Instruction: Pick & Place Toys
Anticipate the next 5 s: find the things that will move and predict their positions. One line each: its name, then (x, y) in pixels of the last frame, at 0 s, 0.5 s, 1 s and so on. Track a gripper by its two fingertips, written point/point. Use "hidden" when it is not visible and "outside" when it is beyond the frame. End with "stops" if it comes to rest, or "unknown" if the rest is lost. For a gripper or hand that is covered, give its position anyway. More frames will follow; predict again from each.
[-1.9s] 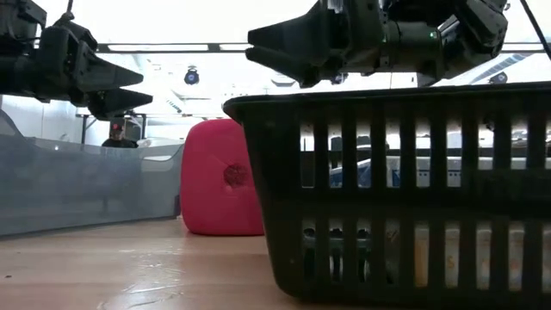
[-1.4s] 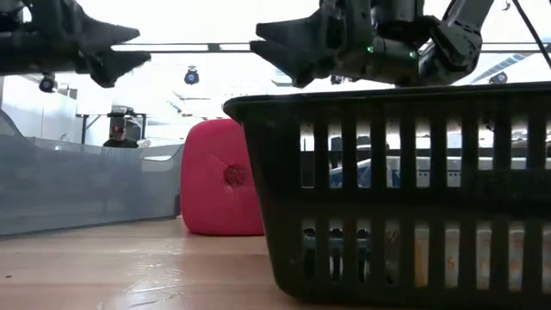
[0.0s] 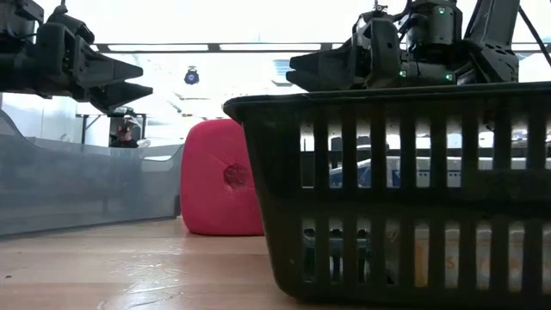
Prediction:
robot's right gripper: (289, 63)/(286, 76) (270, 112)/(272, 119) (278, 164)/(278, 161) (294, 155)/(286, 151) (297, 153)/(286, 148) (319, 163)/(301, 156) (304, 184)/(280, 170) (307, 207)/(277, 191) (332, 208)/(305, 198) (329, 207)/(318, 203) (337, 195)/(327, 192)

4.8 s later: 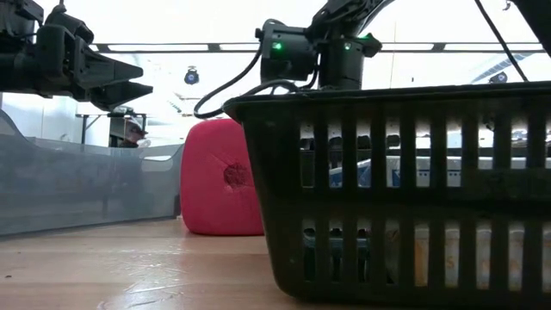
orange toy block: hidden (322, 146) (319, 106) (316, 67) hidden hidden hidden (379, 143) hidden hidden hidden
robot's right gripper: (335, 205)/(325, 202) (312, 147)/(304, 148) (276, 58)/(271, 66) (303, 63)/(300, 70) (313, 66)/(311, 73) (320, 93)/(328, 96) (350, 120)/(362, 118) (366, 134)/(376, 133) (376, 159)/(385, 157) (369, 169)/(386, 164) (352, 141)/(367, 145)

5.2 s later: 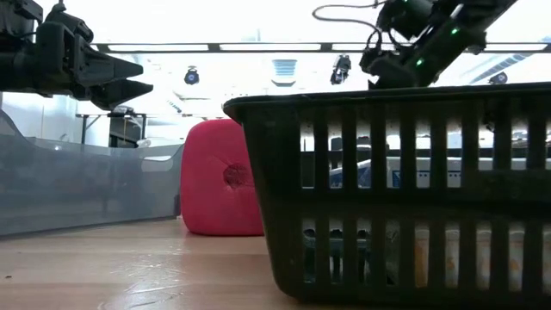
yellow toy block: hidden hidden hidden hidden hidden (314, 119) (309, 86) (336, 115) (374, 140) hidden hidden
robot's right gripper: (352, 130)/(359, 136) (379, 171)/(373, 169) (388, 207)/(382, 198) (390, 213)/(387, 208) (380, 201)/(377, 199) (301, 116)/(298, 119) (309, 90)/(307, 95) (334, 112)/(340, 113) (374, 146)/(380, 146) (371, 163)/(386, 161) (368, 153)/(390, 151)

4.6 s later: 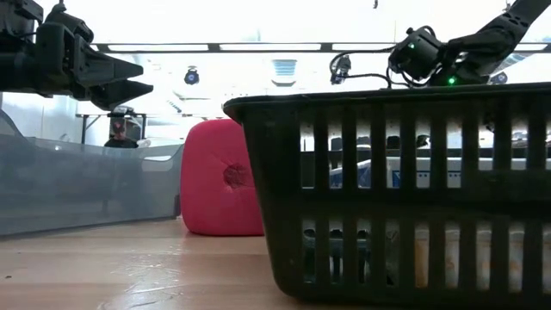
robot's right gripper: (367, 161)/(385, 158) (369, 151)/(391, 148) (325, 136)/(339, 140) (309, 182)/(315, 178) (296, 165)/(301, 163) (304, 168)/(309, 164) (306, 190)/(311, 183) (305, 208)/(309, 199) (306, 207)/(309, 201) (308, 206)/(309, 203) (309, 180)/(309, 176)

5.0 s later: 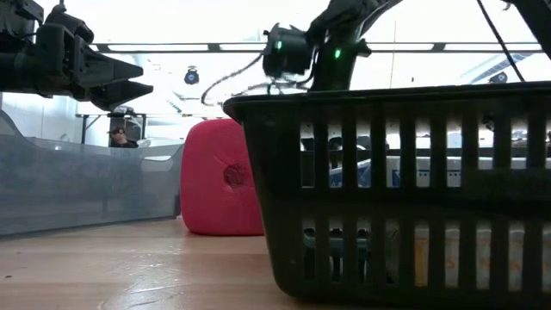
robot's right gripper: (309, 180)/(309, 176) (261, 109)/(263, 110) (310, 102)/(312, 104) (363, 135)/(369, 134) (365, 161)/(372, 159) (358, 156)/(372, 153) (349, 148)/(363, 146) (319, 127)/(329, 125) (312, 163)/(312, 163) (327, 166)/(327, 166) (333, 167)/(333, 167)

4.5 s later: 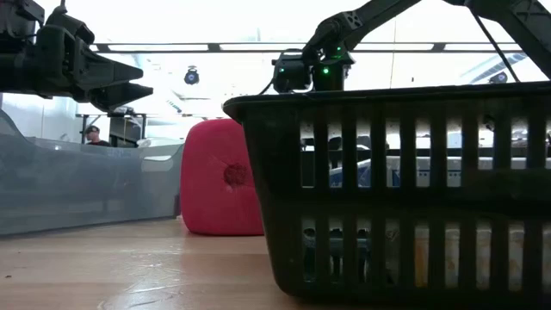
robot's right gripper: (327, 166)/(327, 166) (333, 167)/(333, 167) (324, 171)/(324, 171) (326, 172)/(326, 172) (329, 172)/(326, 169) (324, 182)/(318, 176) (331, 194)/(326, 188) (333, 202)/(328, 199) (329, 202)/(327, 200) (336, 198)/(332, 197) (296, 149)/(291, 151)

